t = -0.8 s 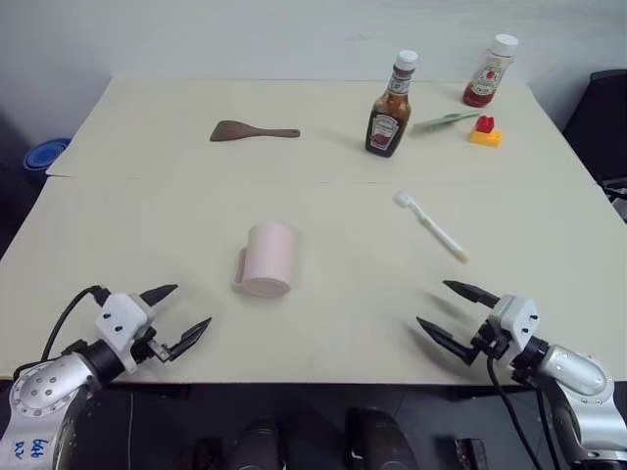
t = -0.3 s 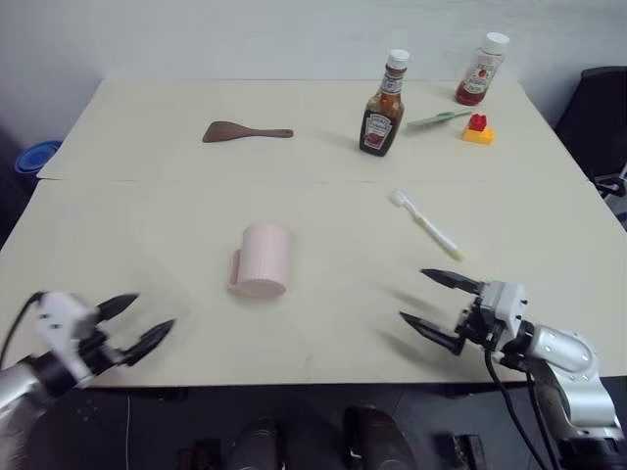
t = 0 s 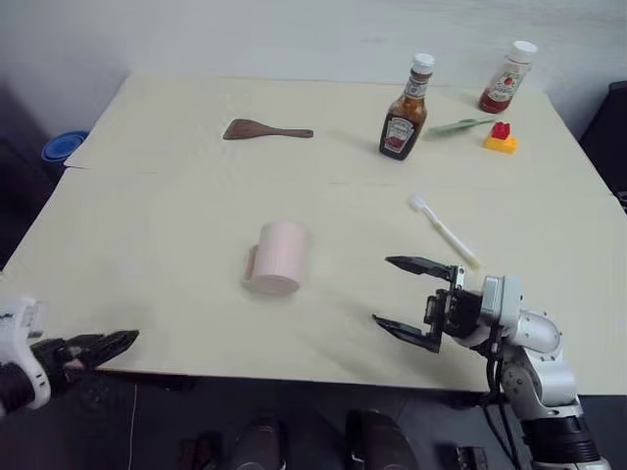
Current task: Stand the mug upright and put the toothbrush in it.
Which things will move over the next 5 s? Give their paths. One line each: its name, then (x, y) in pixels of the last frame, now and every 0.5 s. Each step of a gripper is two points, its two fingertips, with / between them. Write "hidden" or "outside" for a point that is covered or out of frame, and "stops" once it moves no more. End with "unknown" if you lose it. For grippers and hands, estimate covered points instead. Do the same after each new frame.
pink mug: (277, 258) (272, 258) (284, 257) (309, 253) (340, 241) (348, 248) (338, 251) (337, 251) (335, 250) (320, 256) (307, 263)
white toothbrush: (445, 231) (437, 229) (447, 232) (451, 233) (449, 232) (449, 232) (437, 228) (437, 227) (431, 221) (340, 163) (316, 210)
left gripper: (139, 332)/(131, 337) (227, 258)/(223, 261) (269, 254)/(265, 260) (300, 243)/(292, 250) (317, 213)/(319, 220) (269, 241)/(287, 259) (225, 232)/(244, 271) (232, 233)/(251, 275) (238, 228)/(258, 272) (238, 233)/(262, 273) (238, 233)/(264, 270)
right gripper: (385, 258)/(372, 315) (399, 263)/(381, 314) (409, 262)/(384, 311) (423, 254)/(393, 300) (440, 250)/(404, 293) (466, 261)/(428, 296) (496, 256)/(460, 286) (457, 215)/(430, 238) (437, 219)/(430, 226) (347, 181)/(338, 190) (350, 167)/(333, 197)

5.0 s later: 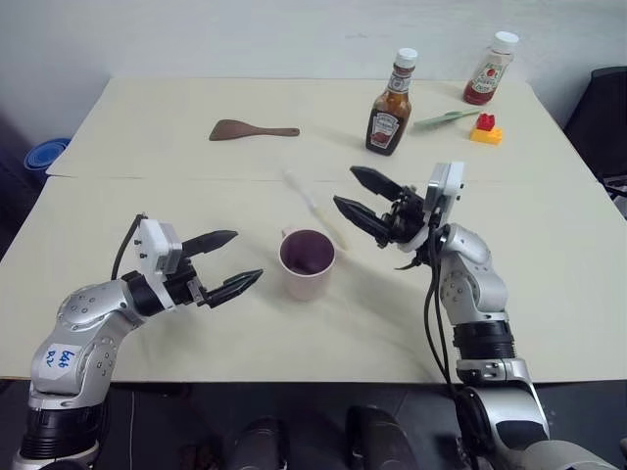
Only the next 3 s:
pink mug: (307, 263) (303, 265) (291, 272) (284, 277) stops
white toothbrush: (316, 210) (288, 240) (277, 251) (277, 249) (301, 172) (244, 184) (252, 238)
left gripper: (238, 233)/(264, 270) (205, 251)/(233, 283) (188, 261)/(218, 290) (190, 262)/(220, 292) (209, 251)/(236, 288) (210, 251)/(232, 292) (209, 250)/(231, 292)
right gripper: (350, 167)/(333, 197) (349, 199)/(341, 234) (317, 225)/(319, 261) (297, 240)/(300, 259) (324, 189)/(319, 199) (280, 221)/(272, 234) (274, 224)/(266, 252)

